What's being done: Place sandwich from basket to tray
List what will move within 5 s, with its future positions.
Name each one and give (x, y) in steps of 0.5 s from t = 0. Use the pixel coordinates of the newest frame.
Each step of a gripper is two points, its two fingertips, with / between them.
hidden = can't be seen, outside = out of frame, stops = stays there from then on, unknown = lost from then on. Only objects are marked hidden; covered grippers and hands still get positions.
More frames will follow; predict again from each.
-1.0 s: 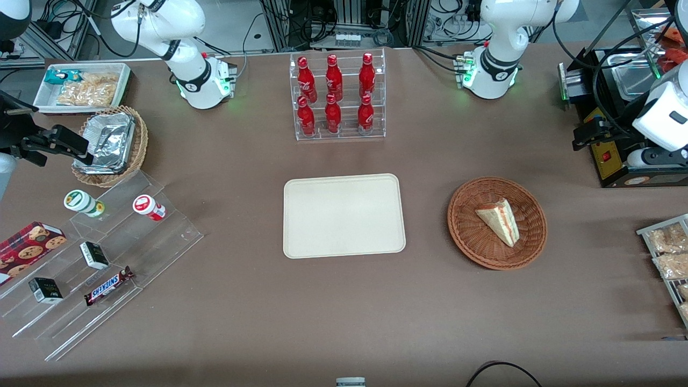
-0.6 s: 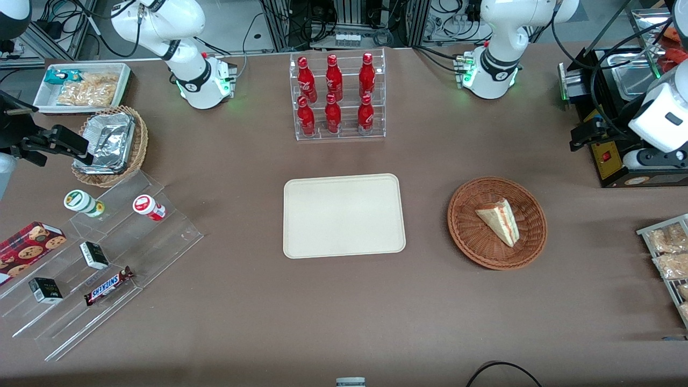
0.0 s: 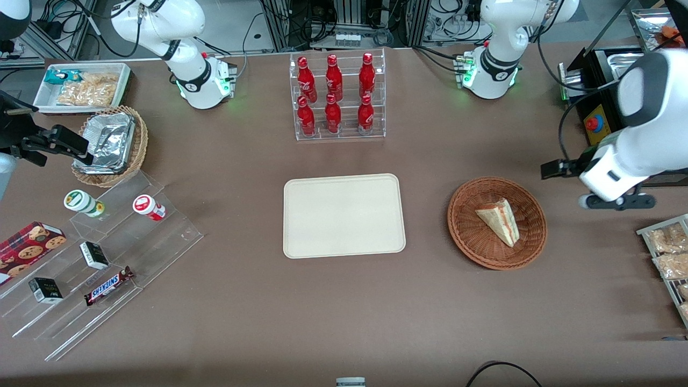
triangular sandwich: (500, 220) (500, 220) (500, 220) (500, 220) (499, 221) (492, 222) (454, 223) (407, 220) (367, 218) (348, 216) (342, 214)
gripper: (543, 176)/(580, 176) (510, 200)/(542, 198) (498, 211)/(522, 196) (493, 222)/(513, 203) (494, 222)/(506, 208) (494, 215)/(498, 211) (458, 217)/(463, 215) (406, 212)/(411, 211) (361, 209)/(366, 208) (341, 207)/(346, 206) (340, 206)/(344, 206)

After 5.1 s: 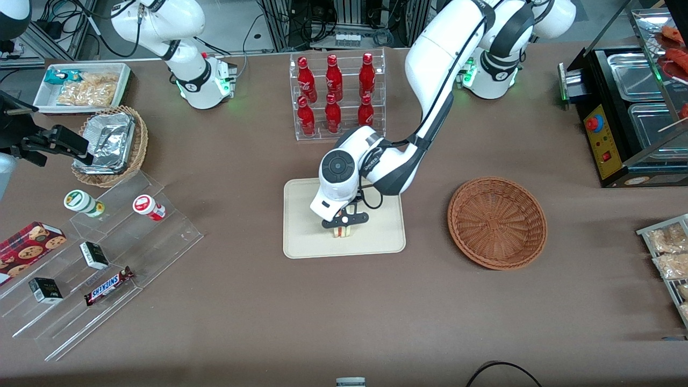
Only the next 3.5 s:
gripper: (339, 206)/(344, 205) (328, 207)/(348, 204) (347, 206)/(378, 198) (399, 216)/(430, 203) (439, 220)/(471, 207) (487, 199)/(521, 191) (518, 169)/(555, 164) (549, 148)/(589, 146)

